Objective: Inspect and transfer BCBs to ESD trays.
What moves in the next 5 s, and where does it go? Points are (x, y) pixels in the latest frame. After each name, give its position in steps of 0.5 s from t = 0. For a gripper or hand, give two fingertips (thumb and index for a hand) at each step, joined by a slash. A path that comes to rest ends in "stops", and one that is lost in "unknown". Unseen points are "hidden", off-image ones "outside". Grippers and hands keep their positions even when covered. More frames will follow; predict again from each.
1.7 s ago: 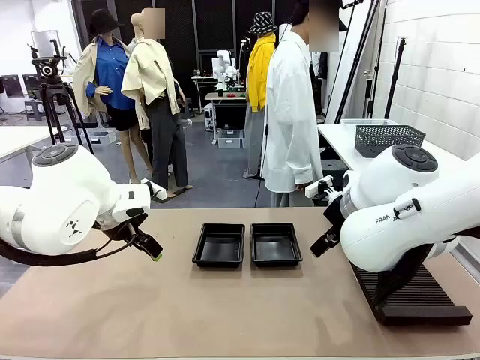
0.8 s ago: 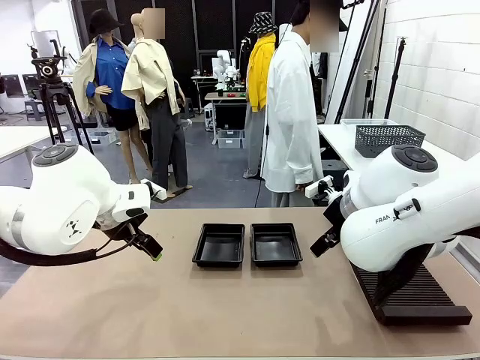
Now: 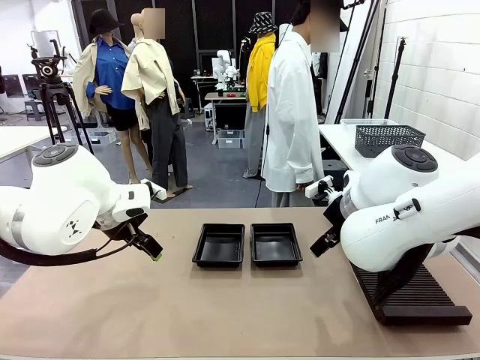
hand on the left: (311, 187)/(305, 191) (311, 187)/(305, 191) (311, 186)/(306, 191) (328, 164)/(325, 170) (365, 132)/(366, 138) (383, 137)/(387, 142) (387, 138)/(391, 143) (382, 127)/(385, 131) (374, 114)/(377, 118) (372, 106)/(375, 110) (374, 105)/(377, 110)
robot's left gripper: (157, 258)/(134, 243) (157, 258)/(134, 243) (157, 257)/(134, 242) (142, 222)/(123, 219) (90, 187)/(81, 203) (27, 170)/(26, 198) (19, 152)/(24, 182) (15, 159)/(22, 188) stops
robot's right gripper: (339, 237)/(315, 253) (339, 237)/(315, 253) (339, 236)/(315, 252) (348, 209)/(325, 215) (381, 184)/(371, 165) (456, 187)/(465, 158) (468, 195)/outside (462, 193)/(475, 165) stops

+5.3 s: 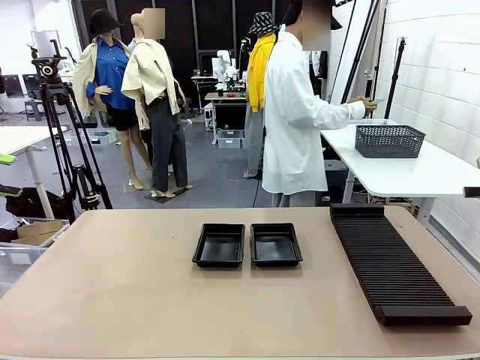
green circuit board: (376, 102) (374, 103) (374, 106) (369, 103) (373, 147) (378, 191) (381, 228) (384, 237) stops
hand on the left: (373, 103)/(377, 106) (374, 101)/(377, 103) (372, 105)/(377, 109) (366, 106)/(368, 110) (371, 145)/(375, 151) (375, 184)/(382, 192) (380, 217)/(388, 227) (386, 226)/(393, 239) (400, 170)/(408, 180) (345, 172)/(341, 178) (289, 196)/(285, 203)

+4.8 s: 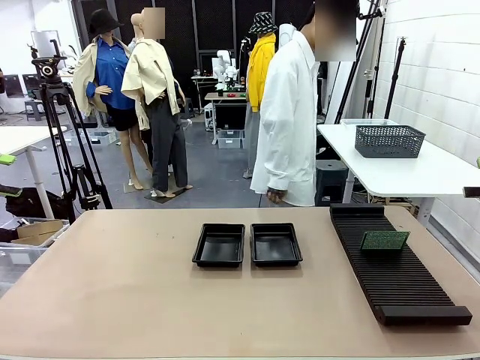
hand on the left: (283, 196)/(279, 203) (299, 196)/(294, 202) (310, 196)/(305, 202) (351, 155)/(349, 162) (386, 126)/(386, 133) (388, 137)/(391, 143) (396, 135)/(400, 139) (401, 110)/(405, 115) (393, 93)/(397, 98) (393, 97)/(398, 102) (394, 98)/(399, 102)
hand on the right: outside outside outside outside outside outside outside (371, 90)/(370, 94) (381, 89)/(384, 91) (381, 93)/(386, 95) (381, 94)/(387, 95)
robot's right gripper: (462, 192)/(475, 164) (462, 192)/(475, 164) (462, 192)/(475, 164) (461, 190)/(474, 162) (447, 162)/(447, 139) (424, 178)/(412, 166) (413, 193)/(398, 190) (402, 196)/(394, 201) (389, 200)/(389, 211) (387, 208)/(394, 222) (387, 205)/(396, 220)

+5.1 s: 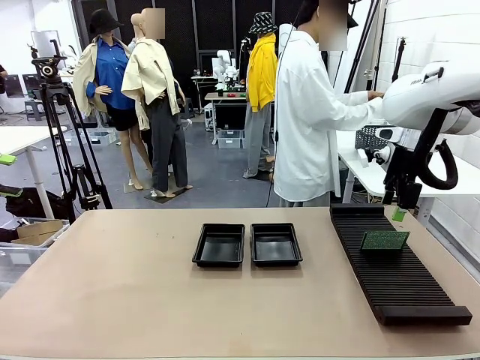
green circuit board: (385, 241) (385, 241) (385, 241) (385, 241) (385, 241) (385, 241) (385, 241) (385, 241) (384, 240) (385, 238) (389, 224)
hand on the left: (395, 97)/(399, 102) (395, 95)/(399, 100) (394, 94)/(398, 99) (393, 94)/(396, 99) (394, 96)/(398, 100) (395, 98)/(398, 101) (391, 108)/(395, 113) (387, 121)/(390, 127) (373, 132)/(374, 138) (352, 166)/(348, 174) (329, 181)/(324, 188)
hand on the right: (382, 94)/(387, 94) (377, 94)/(382, 94) (380, 90)/(381, 94) (380, 92)/(384, 95) (379, 96)/(386, 96) (381, 96)/(387, 97) outside outside (367, 122)/(368, 128) (354, 105)/(357, 110) outside
robot's right gripper: (387, 205)/(396, 220) (387, 205)/(396, 220) (386, 209)/(395, 225) (386, 215)/(397, 232) (381, 225)/(394, 242) (378, 229)/(391, 246) (377, 227)/(390, 244) (379, 233)/(387, 244) (382, 240)/(383, 241) (383, 239)/(384, 239) (392, 223)/(393, 223)

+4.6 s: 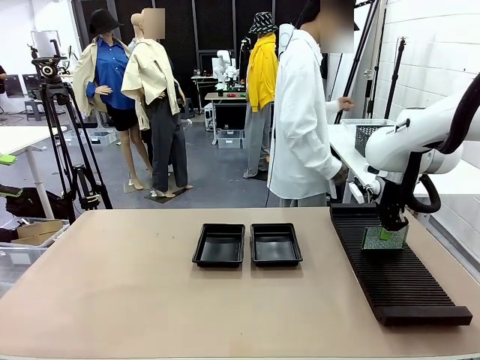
green circuit board: (385, 238) (390, 221) (395, 204) (361, 197) (323, 181) (291, 177) (269, 189) (249, 205) (238, 216) (229, 227) (230, 227)
hand on the left: (347, 174)/(342, 183) (324, 183)/(319, 190) (301, 191)/(296, 196) (310, 192)/(306, 198) (310, 187)/(305, 191) outside outside outside outside outside outside
robot's right gripper: (384, 238)/(384, 238) (394, 217)/(395, 217) (394, 204)/(394, 204) (360, 197)/(360, 197) (322, 180)/(321, 180) (288, 173)/(287, 173) (260, 183)/(260, 182) (248, 203)/(248, 202) (238, 215)/(238, 214) (229, 225)/(229, 225) (231, 224)/(230, 224)

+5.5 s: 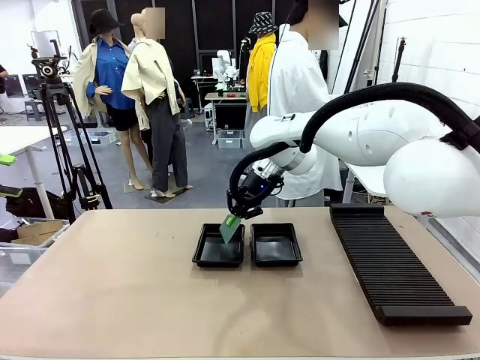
green circuit board: (230, 227) (224, 233) (217, 240) (217, 240) (218, 240) (219, 243) (221, 248) stops
hand on the left: outside outside outside outside outside outside outside outside outside (311, 190)/(307, 196) (300, 191)/(296, 196)
robot's right gripper: (231, 224)/(230, 224) (223, 227)/(222, 227) (218, 236)/(217, 235) (218, 236)/(217, 236) (223, 233)/(216, 229) (233, 232)/(213, 220) (240, 227)/(214, 213) (240, 227)/(214, 213) (240, 227)/(214, 213) (240, 227)/(214, 213) (245, 224)/(219, 211)

